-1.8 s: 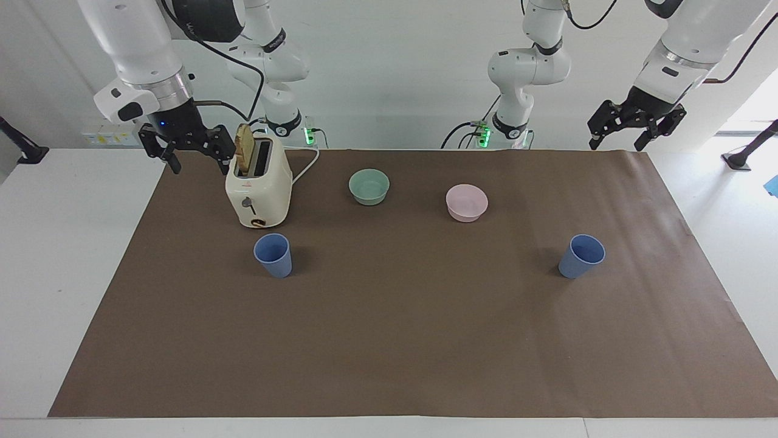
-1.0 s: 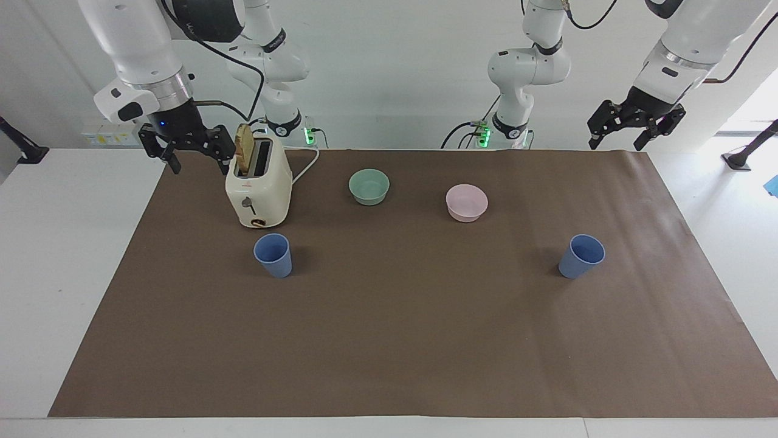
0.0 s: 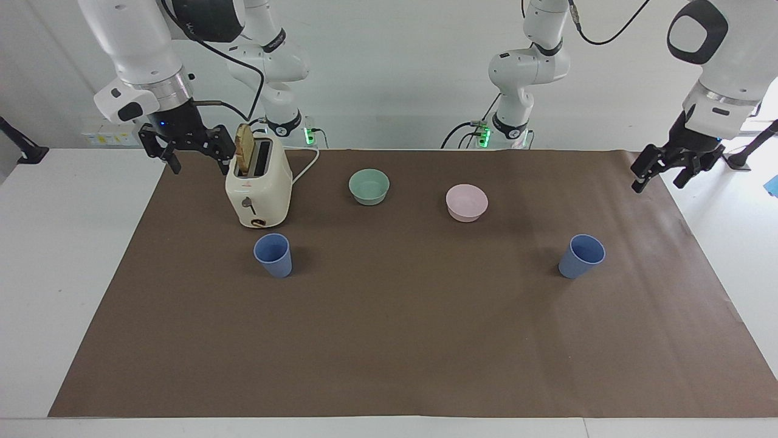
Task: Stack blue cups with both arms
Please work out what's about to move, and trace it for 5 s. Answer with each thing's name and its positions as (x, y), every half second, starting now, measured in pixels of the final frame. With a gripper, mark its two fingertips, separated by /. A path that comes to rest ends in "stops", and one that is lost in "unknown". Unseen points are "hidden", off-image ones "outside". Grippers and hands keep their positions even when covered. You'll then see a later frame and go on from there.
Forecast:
blue cup: (582, 255) (582, 255) (582, 255) (582, 255) (584, 257) (586, 251) (528, 246) (449, 250) (422, 254) stops
robot's left gripper: (639, 189)/(678, 184) (622, 240)/(655, 234) (596, 250)/(628, 245) (593, 250)/(620, 246) (596, 252)/(599, 251) (610, 245)/(612, 245) (542, 237)/(544, 237) (452, 246)/(454, 245) (432, 250)/(434, 249) (428, 253)/(439, 251) (435, 244)/(468, 238)

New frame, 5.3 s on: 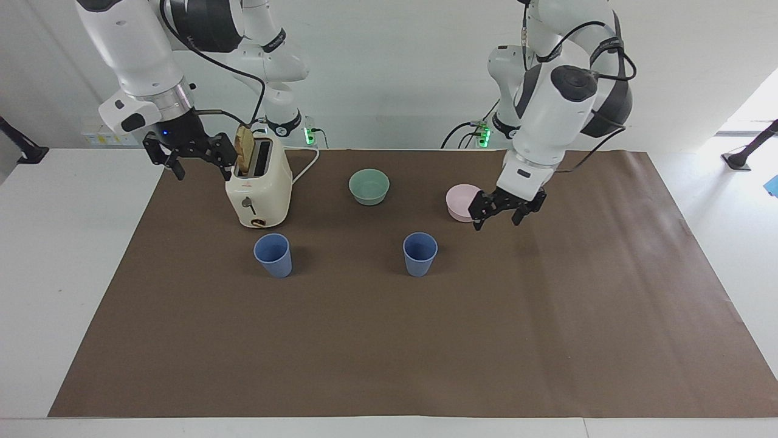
blue cup: (274, 254) (274, 254) (274, 254) (274, 254) (274, 254) (276, 256) (285, 260) (331, 255) (386, 239) (418, 227) (418, 227)
robot's left gripper: (476, 229)/(511, 224) (542, 206)/(580, 207) (591, 180)/(632, 183) (603, 151)/(647, 152) (597, 152)/(641, 154) stops
robot's right gripper: (183, 176)/(226, 177) (199, 209)/(239, 210) (222, 246)/(260, 245) (234, 257)/(270, 256) (236, 256)/(272, 255) (252, 258)/(261, 257) (266, 258)/(268, 258) (305, 251)/(307, 251) (377, 228)/(379, 229) (399, 220)/(401, 221) (400, 221)/(402, 221)

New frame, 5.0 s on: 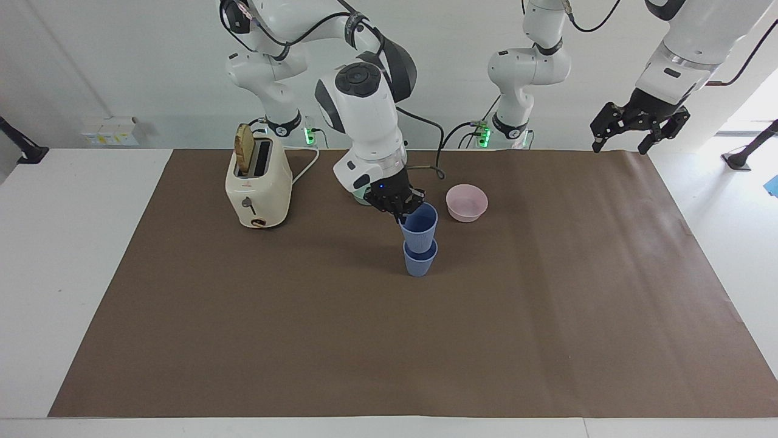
blue cup: (418, 227) (416, 230) (418, 233) (417, 240) (417, 246) stops
robot's right gripper: (400, 221)/(402, 221) (398, 224)/(400, 224) (401, 227)/(403, 227) (400, 236)/(401, 236) (400, 241)/(402, 241) (396, 241)/(405, 242) (384, 237)/(417, 241) (358, 231)/(395, 237) (294, 218)/(333, 222) (221, 193)/(265, 194) (193, 170)/(239, 170)

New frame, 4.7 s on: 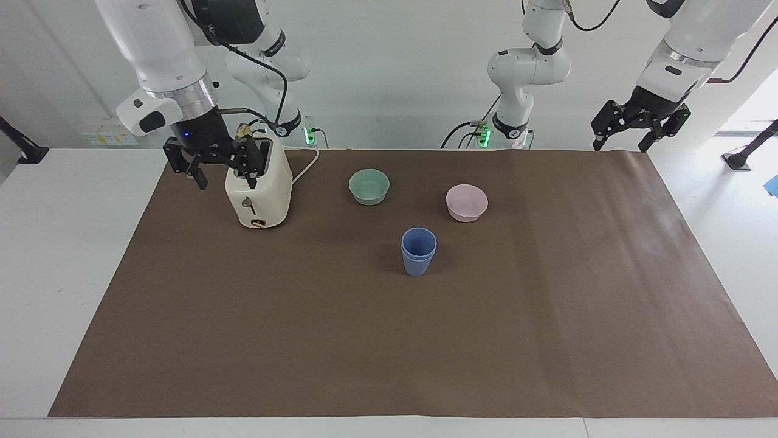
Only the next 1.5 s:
robot's right gripper: (207, 187)/(252, 186) (194, 165)/(240, 165) stops

